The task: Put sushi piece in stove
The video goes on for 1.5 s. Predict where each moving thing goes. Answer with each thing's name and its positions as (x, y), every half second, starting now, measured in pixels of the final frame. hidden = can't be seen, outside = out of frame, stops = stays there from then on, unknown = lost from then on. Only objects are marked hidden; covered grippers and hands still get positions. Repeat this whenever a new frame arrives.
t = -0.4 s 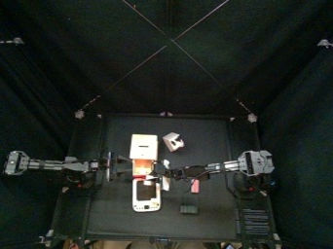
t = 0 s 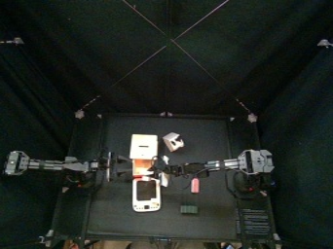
sushi piece: (146, 176) (143, 169) stops
robot's right gripper: (151, 174) (148, 164) (145, 165) (145, 165)

